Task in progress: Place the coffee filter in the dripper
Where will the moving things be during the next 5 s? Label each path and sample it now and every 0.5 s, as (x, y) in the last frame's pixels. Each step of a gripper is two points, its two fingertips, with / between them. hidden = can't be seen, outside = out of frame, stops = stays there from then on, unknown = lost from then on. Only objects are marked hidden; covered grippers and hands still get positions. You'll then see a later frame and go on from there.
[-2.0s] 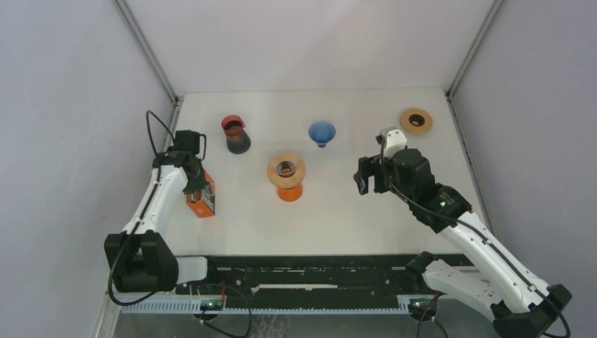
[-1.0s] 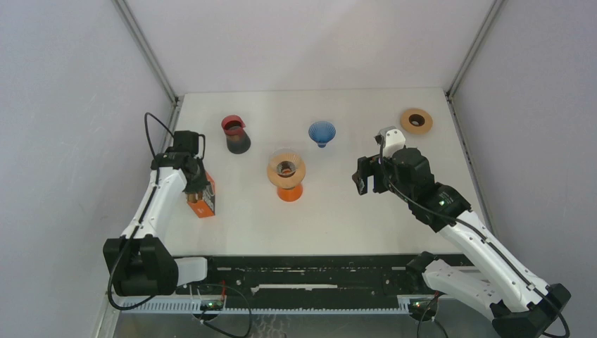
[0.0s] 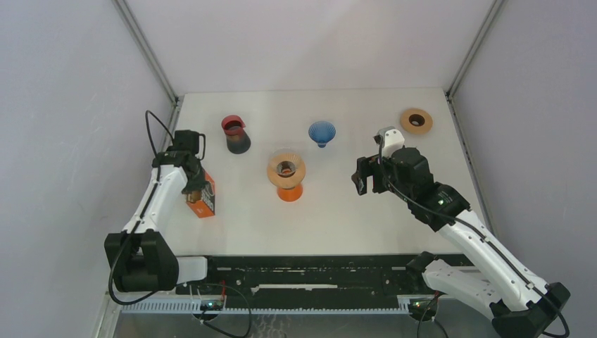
brown paper coffee filter: hidden hidden hidden hidden hidden hidden (195, 191) (192, 189) (189, 186) (204, 207) (237, 184)
robot's left gripper: (191, 191)/(197, 190) (190, 194)/(196, 192) (192, 197)/(196, 196) (196, 197)/(199, 196) (194, 196)/(197, 195) (196, 195)/(196, 195) (190, 191)/(190, 191) (182, 183)/(182, 183) (172, 178)/(172, 178) (165, 164)/(165, 164) (187, 172)/(193, 167)
robot's right gripper: (354, 176)/(378, 167) (354, 176)/(378, 168) (353, 176)/(378, 168) (353, 176)/(377, 167) (352, 176)/(376, 168) (352, 176)/(376, 168) (352, 176)/(376, 168) (352, 176)/(376, 168) (350, 177)/(373, 168) (345, 177)/(367, 166) (336, 181)/(356, 168)

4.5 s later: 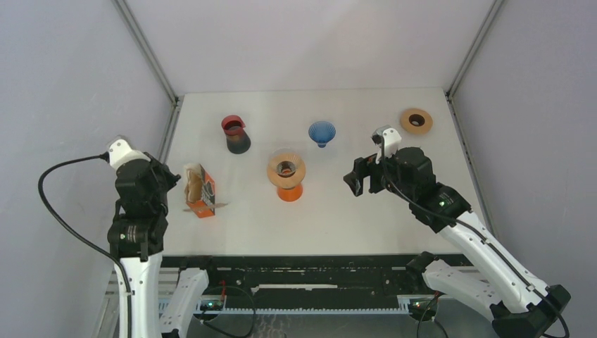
brown paper coffee filter: (204, 207) (237, 184) (246, 177) stops
robot's left gripper: (165, 164)/(165, 164) (186, 172)/(193, 167) (188, 182)/(197, 177) (188, 188)/(195, 185) (190, 191)/(199, 188) (194, 190)/(201, 187) (193, 190)/(201, 187) (192, 189)/(200, 185) (191, 190)/(200, 187) (193, 190)/(202, 188) (197, 189)/(203, 187)
robot's right gripper: (345, 177)/(368, 166) (336, 181)/(357, 168) stops

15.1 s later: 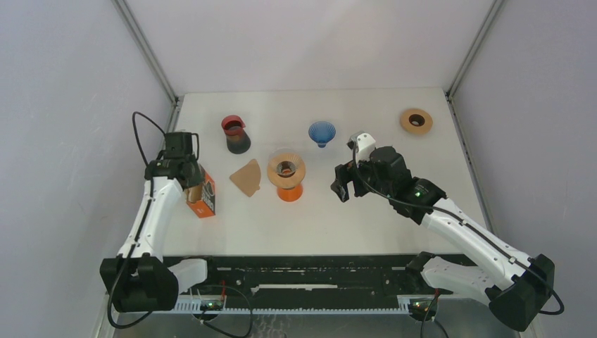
robot's left gripper: (191, 183)/(193, 183) (192, 187)/(196, 186) (192, 189)/(196, 188) (191, 189)/(196, 188) (193, 190)/(198, 189) (199, 190)/(202, 189) (202, 187)/(204, 186) (196, 187)/(201, 186) (195, 188)/(201, 186) (200, 186)/(206, 184) (200, 185)/(206, 183)

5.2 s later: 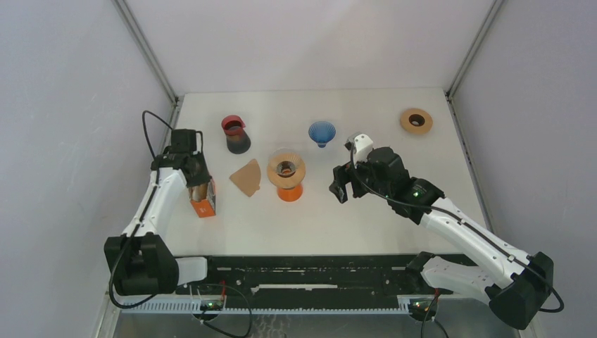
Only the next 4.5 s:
robot's left gripper: (200, 183)/(206, 181) (199, 186)/(205, 185) (193, 189)/(199, 187) (190, 189)/(198, 187) (193, 190)/(200, 188) (196, 190)/(202, 188) (198, 189)/(201, 188) (199, 189)/(200, 188) (195, 189)/(195, 189) (190, 189)/(190, 189)

